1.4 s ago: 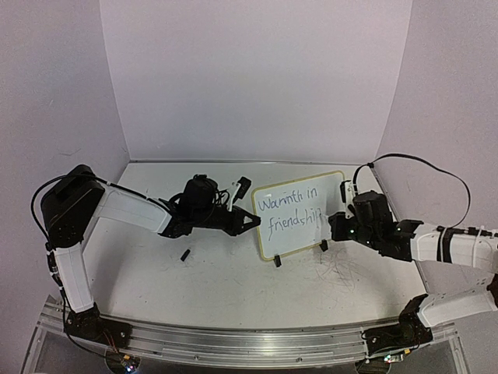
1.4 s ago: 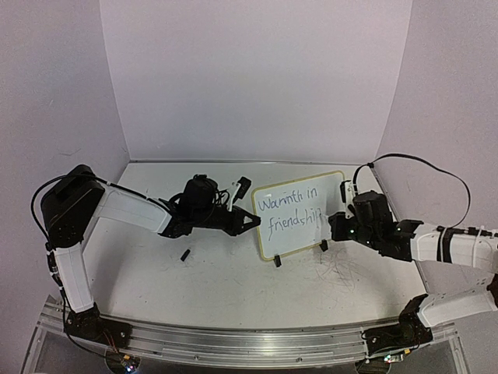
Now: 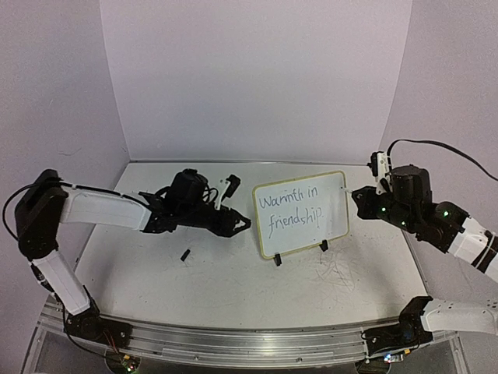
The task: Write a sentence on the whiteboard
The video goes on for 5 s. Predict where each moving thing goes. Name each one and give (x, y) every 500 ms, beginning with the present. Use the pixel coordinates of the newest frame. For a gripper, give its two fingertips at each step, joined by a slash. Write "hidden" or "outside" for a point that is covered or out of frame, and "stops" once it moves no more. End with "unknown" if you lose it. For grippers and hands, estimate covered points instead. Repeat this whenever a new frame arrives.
white marker pen: (360, 195) (351, 193) (345, 191) (340, 190) (333, 187) (293, 209) (269, 224) (268, 226) (268, 226) (268, 227) (265, 230)
dark marker cap: (185, 255) (185, 255) hidden hidden hidden hidden (237, 234) (238, 235) stops
robot's left gripper: (238, 220)/(249, 224) (174, 230)/(192, 228) (177, 256)/(192, 257) (182, 256)/(188, 257) (185, 241)/(188, 242) (224, 232)/(226, 235) (231, 235)/(232, 238) (232, 237)/(234, 241) stops
robot's right gripper: (354, 194)/(357, 195) (350, 189)/(353, 189) (339, 191)/(342, 191) (338, 192)/(341, 191) (328, 188)/(330, 187) (282, 209)/(284, 208) (270, 224)/(272, 222) (268, 227)/(269, 226) (268, 227)/(269, 226) (268, 228)/(269, 226) (265, 232)/(267, 230)

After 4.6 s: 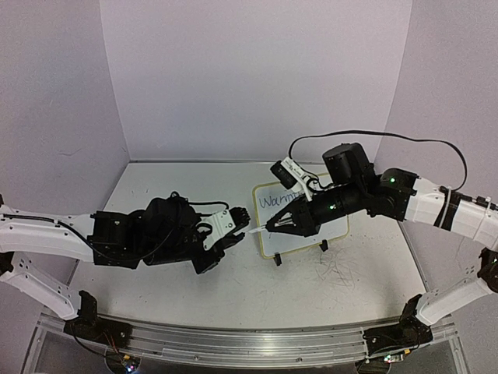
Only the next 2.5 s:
white marker pen: (268, 227) (265, 230) (263, 239) (255, 257) (255, 273) (258, 298)
dark marker cap: (239, 236) (239, 239) hidden hidden hidden (237, 290)
robot's left gripper: (233, 238)/(234, 242) (233, 240)/(235, 243) (236, 247)/(237, 251) (265, 269)/(265, 270) (186, 202)/(206, 223) (150, 166)/(179, 173)
robot's right gripper: (268, 228)/(269, 227) (265, 232)/(267, 231) (258, 244)/(259, 242) (234, 271)/(235, 270) (251, 268)/(252, 266) (266, 253)/(292, 235)

